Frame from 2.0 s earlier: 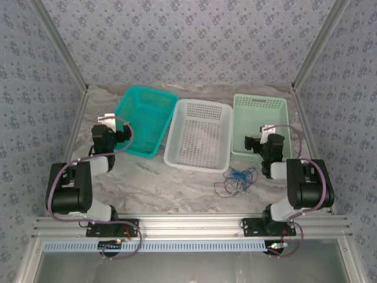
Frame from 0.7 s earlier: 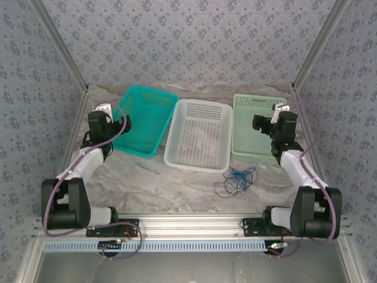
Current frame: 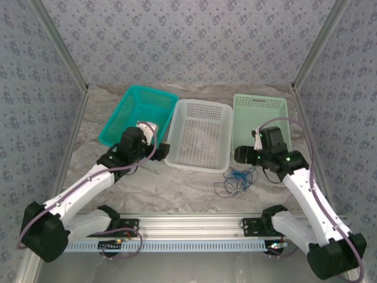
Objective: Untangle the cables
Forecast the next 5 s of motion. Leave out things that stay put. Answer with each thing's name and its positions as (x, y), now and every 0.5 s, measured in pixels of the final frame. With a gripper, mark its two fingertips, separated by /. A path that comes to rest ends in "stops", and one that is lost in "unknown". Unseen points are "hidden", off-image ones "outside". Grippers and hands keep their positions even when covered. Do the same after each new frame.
white plastic basket: (200, 136) (200, 136) (200, 136) (204, 132) (204, 128) stops
light green plastic basket: (261, 127) (261, 127) (261, 127) (259, 125) (253, 116) stops
blue cable: (242, 177) (242, 177) (242, 177) (242, 177) (242, 177) (242, 177) (242, 177) (242, 177) (244, 172) (243, 151) (233, 140)
robot's left gripper: (146, 137)/(166, 144) (146, 147)/(167, 153) (148, 138)/(168, 142) (165, 135)/(177, 137) (164, 128)/(175, 128) (172, 126)/(193, 131) (172, 126)/(192, 133) (172, 127)/(192, 135) (182, 126)/(200, 135) (201, 132)/(214, 139) (218, 133)/(225, 141)
robot's right gripper: (237, 154)/(253, 156) (231, 172)/(248, 175) (225, 146)/(241, 148) (229, 137)/(233, 137) (224, 128)/(234, 128) (235, 137)/(252, 139) (240, 172)/(253, 177) (244, 169)/(245, 170) (247, 159)/(247, 159) (244, 149)/(244, 149) (234, 140)/(234, 140)

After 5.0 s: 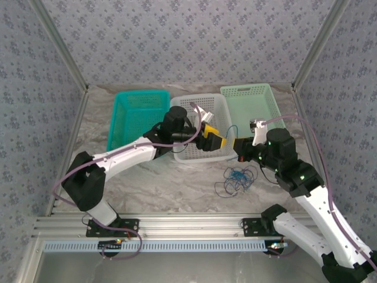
blue cable: (233, 140) (224, 140) (224, 137) (224, 133) (221, 130) (211, 129) (207, 131) stops
robot's left gripper: (218, 133)/(226, 141) (222, 134)/(224, 137) (211, 127)/(212, 128) (201, 118)/(208, 127) (175, 115)/(193, 129) (172, 124)/(190, 135) (178, 127)/(196, 138) (185, 127)/(201, 138) stops
robot's right gripper: (233, 140)/(234, 140) (225, 141)/(226, 141) (217, 153)/(218, 153) (211, 156)/(211, 156) (219, 126)/(220, 126) (206, 124)/(219, 125) (233, 141)/(247, 144) (239, 172)/(250, 176) (236, 177)/(247, 183) (237, 180)/(241, 183) (236, 180)/(245, 185)

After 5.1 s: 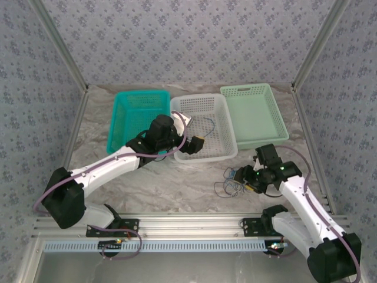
black cable: (237, 180) (237, 180) (237, 180) (236, 179) (238, 174) (240, 167) (243, 149) (246, 133) (252, 126) (257, 118) (250, 123)
white cable: (235, 186) (235, 186) (235, 186) (235, 186) (234, 186) (232, 185) (232, 181) (231, 179) (229, 181) (228, 183) (227, 183)
robot's left gripper: (186, 128)/(203, 139) (187, 129)/(204, 140) (187, 130)/(203, 141) (187, 131)/(203, 141) (198, 132)/(212, 144) (212, 137)/(224, 150) (223, 137)/(234, 151) (226, 133)/(237, 147) (232, 137)/(244, 150) (216, 139)/(232, 151) (204, 135)/(221, 146)
robot's right gripper: (236, 180)/(246, 186) (234, 179)/(244, 185) (229, 176)/(237, 182) (237, 178)/(237, 178) (241, 158)/(241, 158) (242, 150)/(242, 150) (246, 131)/(246, 131) (249, 116)/(249, 116) (249, 114)/(249, 114) (261, 99)/(261, 99) (255, 103)/(256, 104)

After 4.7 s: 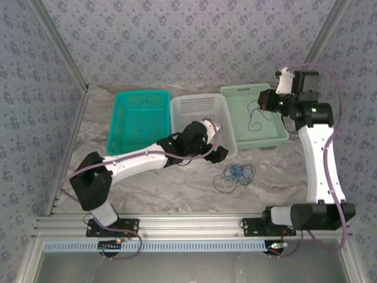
black cable: (257, 116) (246, 128) (253, 132) stops
robot's left gripper: (209, 138)/(225, 150) (201, 136)/(218, 147) (196, 139)/(213, 151) (194, 137)/(211, 149) (194, 136)/(211, 149) (194, 136)/(211, 149) (194, 136)/(211, 148) (193, 136)/(210, 149) (193, 136)/(210, 148) (198, 142)/(212, 156) (205, 157)/(215, 173)
robot's right gripper: (259, 98)/(260, 98) (249, 105)/(261, 109) (249, 129)/(261, 133) (234, 172)/(244, 177) (239, 176)/(247, 182) (242, 173)/(248, 180) (244, 173)/(249, 180) (244, 174)/(248, 181) (244, 173)/(248, 182) (246, 168)/(251, 176) (235, 171)/(242, 174)

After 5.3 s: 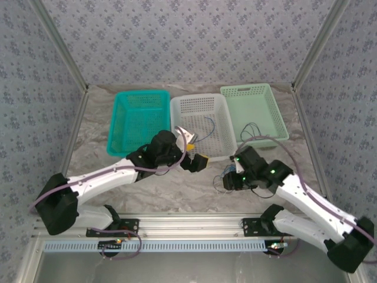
white cable: (227, 183) (227, 183) (226, 174) (224, 164) (224, 154) (222, 147) (220, 146) (221, 146) (225, 145) (226, 144) (226, 142)
robot's left gripper: (194, 147)/(208, 158) (181, 143)/(197, 151) (179, 141)/(195, 148) (180, 141)/(196, 148) (189, 140)/(204, 149) (194, 135)/(207, 148) (204, 137)/(214, 151) (208, 141)/(209, 142) (197, 137)/(201, 141) (206, 139)/(214, 149) (211, 138)/(220, 150)
robot's right gripper: (226, 183)/(234, 182) (222, 186)/(230, 184) (222, 187)/(226, 186) (223, 167)/(223, 167) (225, 152)/(225, 152) (226, 146)/(226, 146) (223, 146)/(224, 146) (226, 148)/(226, 148) (232, 147)/(232, 147) (230, 144)/(230, 144) (229, 138)/(229, 138)

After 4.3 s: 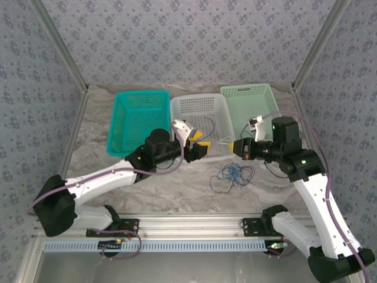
white cable: (227, 145) (226, 143) (225, 141) (224, 139) (225, 139) (224, 139) (223, 135) (207, 128) (177, 124) (156, 119) (142, 116)
robot's left gripper: (202, 135)/(210, 143) (210, 138)/(218, 150) (210, 132)/(220, 144) (213, 132)/(221, 141) (214, 129)/(223, 138) (220, 130)/(222, 132) (217, 132)/(217, 133) (168, 108)/(168, 108) (137, 92)/(138, 92) (113, 77)/(113, 77) (125, 99)/(125, 99)
robot's right gripper: (230, 146)/(231, 146) (229, 140)/(229, 140) (229, 139)/(229, 139) (229, 138)/(229, 139) (229, 139)/(229, 139) (229, 139)/(230, 139) (235, 135)/(235, 135) (234, 146)/(234, 147) (190, 143)/(190, 143) (150, 120)/(151, 120) (143, 121)/(152, 126)

